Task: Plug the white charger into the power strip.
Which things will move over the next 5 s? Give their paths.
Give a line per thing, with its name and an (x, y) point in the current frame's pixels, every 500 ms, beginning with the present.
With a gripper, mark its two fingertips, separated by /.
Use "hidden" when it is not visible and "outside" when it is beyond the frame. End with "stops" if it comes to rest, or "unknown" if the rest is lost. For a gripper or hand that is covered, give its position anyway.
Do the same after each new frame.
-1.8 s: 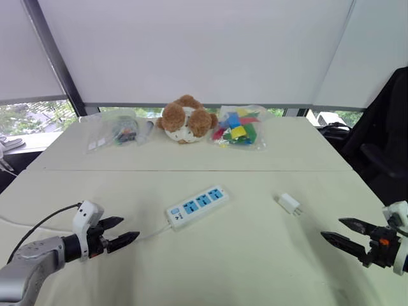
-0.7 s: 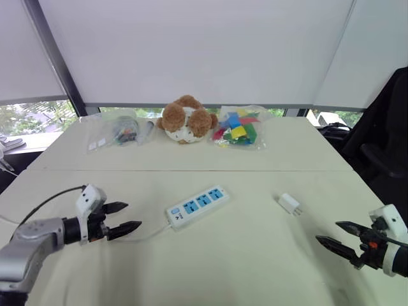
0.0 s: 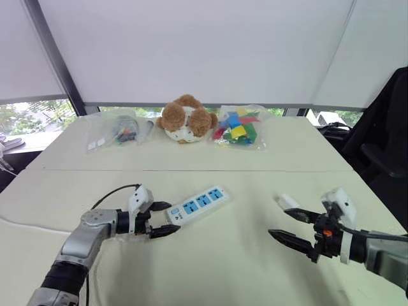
white power strip: (198, 207) (203, 205) (209, 224) (216, 226) (220, 226) (223, 224) (226, 222) (228, 220) (228, 219) (226, 225) (223, 230)
white charger: (289, 204) (293, 205) (295, 206) (298, 206) (300, 207) (304, 207) (304, 210) (303, 212) (301, 206) (273, 192) (247, 197)
left gripper: (172, 205)/(181, 226) (177, 205)/(187, 223) (183, 211)/(184, 235) (189, 213)/(190, 238) (192, 214)/(194, 239) (194, 214)/(197, 239) (198, 212)/(201, 237) (200, 210)/(203, 235) (201, 209)/(204, 234) (199, 212)/(200, 237) (196, 214)/(195, 239)
right gripper: (283, 210)/(268, 230) (285, 212)/(270, 231) (326, 207)/(308, 222) (303, 196)/(295, 204) (294, 197)/(290, 203) (295, 200)/(292, 206) (295, 203)/(291, 208) (295, 206)/(291, 212) (293, 202)/(289, 207) (266, 185)/(264, 194) (242, 188)/(239, 198)

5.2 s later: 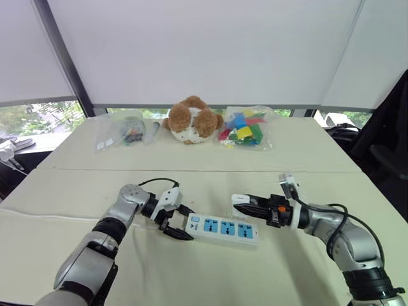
white power strip: (222, 230) (220, 230) (219, 232) (220, 233) (219, 235) (218, 237) (216, 240) (218, 240) (220, 239) (223, 237) (223, 237)
white charger: (241, 206) (244, 214) (243, 217) (243, 221) (244, 225) (241, 228) (239, 231) (242, 231) (245, 230) (249, 232) (248, 227)
left gripper: (196, 214)/(194, 239) (193, 214)/(192, 239) (193, 215)/(191, 240) (194, 215)/(192, 241) (193, 218)/(192, 244) (192, 221)/(191, 247) (190, 224)/(189, 250) (192, 223)/(191, 250) (194, 222)/(193, 248) (196, 219)/(194, 245) (197, 219)/(195, 245)
right gripper: (237, 195)/(233, 205) (240, 203)/(237, 213) (239, 207)/(235, 217) (240, 211)/(236, 221) (240, 215)/(236, 227) (238, 219)/(234, 231) (236, 222)/(232, 233) (239, 221)/(234, 234) (240, 221)/(236, 235) (238, 220)/(235, 237) (236, 217)/(234, 228)

